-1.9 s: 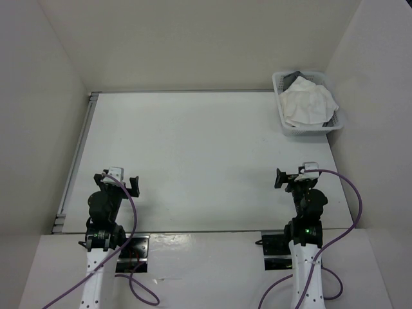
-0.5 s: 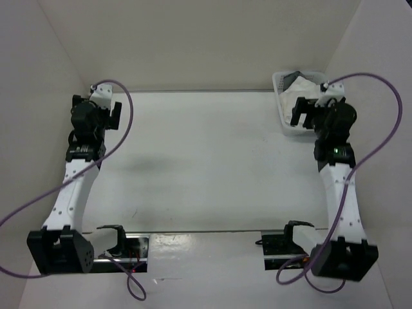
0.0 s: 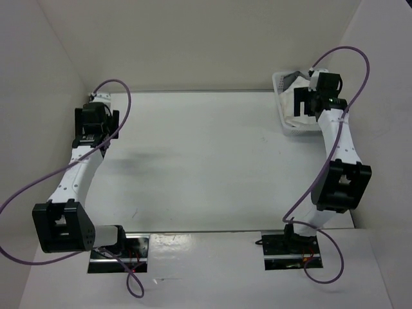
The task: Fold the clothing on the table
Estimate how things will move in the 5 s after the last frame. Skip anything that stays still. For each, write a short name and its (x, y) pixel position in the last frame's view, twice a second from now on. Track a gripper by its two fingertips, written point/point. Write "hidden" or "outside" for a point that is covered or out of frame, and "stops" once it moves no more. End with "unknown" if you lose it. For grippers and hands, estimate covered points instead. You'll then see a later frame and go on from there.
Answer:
white pleated skirt: (307, 104) (307, 104) (307, 104) (273, 127) (238, 152) (214, 165) (214, 151) (214, 138) (220, 136) (230, 140) (237, 143)
robot's left gripper: (84, 128)/(109, 129) (94, 117)/(117, 116) (81, 126)/(106, 122) (79, 146)/(103, 139) (92, 157)/(114, 155) (93, 154)/(116, 153) (103, 154)/(124, 154) (97, 154)/(119, 153) (101, 153)/(122, 152) (100, 153)/(121, 152) (95, 144)/(117, 143)
robot's right gripper: (299, 111)/(321, 109) (298, 106)/(318, 106) (308, 105)/(309, 105) (304, 83)/(304, 83) (234, 79)/(237, 75) (222, 128)/(232, 118) (226, 143)/(237, 135) (218, 116)/(218, 116) (227, 164)/(233, 155) (218, 141)/(227, 131) (225, 140)/(235, 134)

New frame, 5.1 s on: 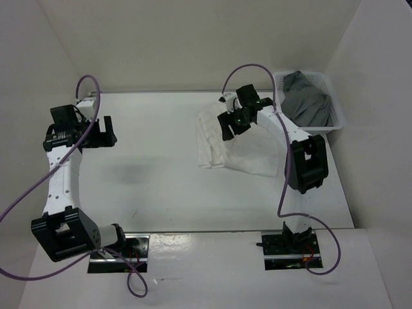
white pleated skirt: (237, 143) (237, 143) (237, 143) (237, 143) (237, 143) (237, 142) (241, 142) (247, 143) (247, 144) (248, 146) (246, 151)
robot's left gripper: (94, 140)/(116, 139) (95, 141)/(116, 140) (92, 144)/(114, 143) (92, 144)/(115, 143) (91, 145)/(114, 144) (91, 147)/(114, 146) (99, 144)/(119, 144) (163, 120)/(178, 126) (199, 126)/(210, 132) (207, 135)/(220, 141) (210, 151)/(210, 151)
robot's right gripper: (223, 140)/(233, 134) (203, 141)/(213, 132) (213, 128)/(223, 119) (216, 127)/(225, 119) (218, 135)/(225, 128) (225, 135)/(226, 133) (242, 109)/(242, 109) (252, 124)/(252, 124) (251, 131)/(251, 131) stops

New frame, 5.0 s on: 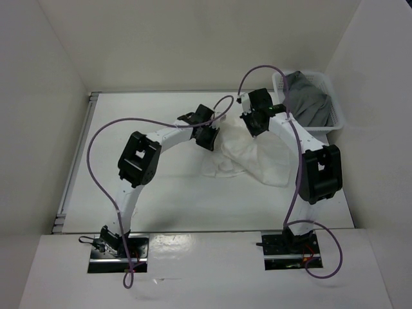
white pleated skirt: (248, 150) (230, 162) (231, 164) (231, 164) (229, 158) (230, 155) (230, 155) (230, 156) (230, 156) (228, 159) (227, 159)
robot's left gripper: (212, 150)/(212, 150) (184, 165)/(184, 165) (188, 185)/(188, 185) (187, 192)/(189, 193) (181, 162)/(188, 168) (182, 142)/(193, 141) (181, 138)/(193, 137) (188, 140)/(195, 140) (190, 143)/(190, 143) (186, 146)/(186, 146) (187, 147)/(187, 147)
robot's right gripper: (253, 133)/(253, 133) (251, 129)/(251, 129) (244, 118)/(244, 118) (238, 114)/(238, 114) (233, 119)/(245, 113) (243, 110)/(257, 103) (244, 116)/(258, 108) (243, 118)/(257, 110) (243, 119)/(255, 112) (236, 104)/(247, 99) (230, 113)/(240, 107)

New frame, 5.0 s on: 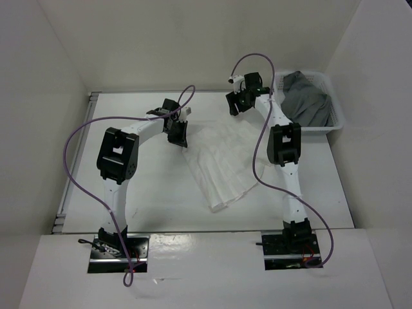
white pleated skirt: (227, 159) (226, 158) (218, 151) (194, 129) (191, 144) (194, 160) (194, 159) (198, 143) (202, 140) stops
robot's left gripper: (187, 147)/(187, 147) (187, 147)/(187, 147) (180, 129)/(180, 129) (157, 104)/(157, 104) (140, 118)/(140, 118) (150, 139)/(150, 139) (165, 116)/(165, 116) (170, 106)/(171, 107) (159, 100)/(177, 106) (165, 133)/(181, 139) (176, 136)/(190, 143)
robot's right gripper: (230, 113)/(239, 108) (230, 114)/(230, 114) (221, 102)/(221, 102) (225, 94)/(225, 94) (228, 106)/(228, 106) (223, 120)/(223, 120) (217, 117)/(217, 117) (222, 95)/(222, 95) (222, 89)/(236, 82) (228, 125)/(241, 117) (240, 161)/(252, 152)

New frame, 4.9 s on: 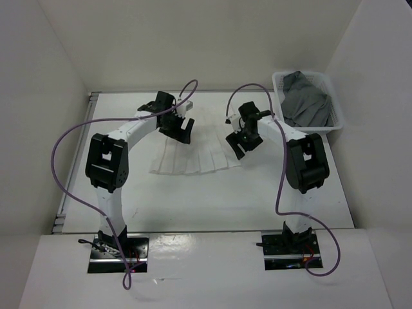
white pleated skirt: (202, 140) (202, 140) (200, 140) (210, 147) (217, 150) (218, 151) (217, 151) (215, 153) (213, 155) (210, 157) (210, 157)
robot's left gripper: (175, 136)/(190, 142) (176, 136)/(191, 142) (176, 136)/(191, 143) (176, 137)/(190, 144) (174, 140)/(189, 146) (177, 139)/(193, 146) (180, 136)/(196, 140) (173, 147)/(190, 150) (170, 150)/(187, 153) (161, 126)/(179, 129) (157, 127)/(168, 126)
robot's right gripper: (239, 158)/(250, 150) (238, 158)/(249, 151) (235, 149)/(235, 149) (240, 138)/(248, 132) (239, 135)/(250, 127) (228, 144)/(240, 138) (225, 136)/(237, 130) (226, 137)/(238, 131) (226, 141)/(237, 135) (222, 129)/(235, 122) (231, 123)/(242, 117)

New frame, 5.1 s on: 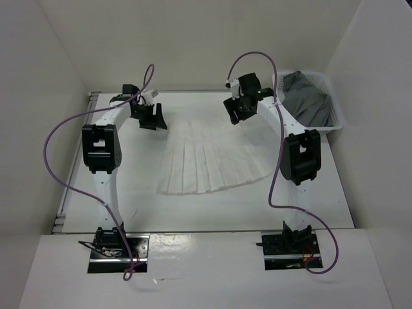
robot's left gripper: (158, 129)/(168, 128) (163, 123)/(172, 122) (171, 125)/(179, 125) (177, 128)/(177, 128) (172, 128)/(180, 129) (164, 128)/(174, 127) (168, 129)/(174, 128) (170, 130)/(174, 128) (171, 131)/(174, 130) (173, 132)/(173, 132) (170, 126)/(171, 126)
robot's right gripper: (232, 123)/(243, 117) (233, 123)/(244, 117) (234, 123)/(245, 117) (239, 118)/(250, 114) (236, 114)/(245, 111) (234, 116)/(243, 114) (231, 118)/(240, 116) (230, 116)/(238, 113) (227, 117)/(234, 115) (226, 118)/(226, 118) (228, 109)/(228, 109)

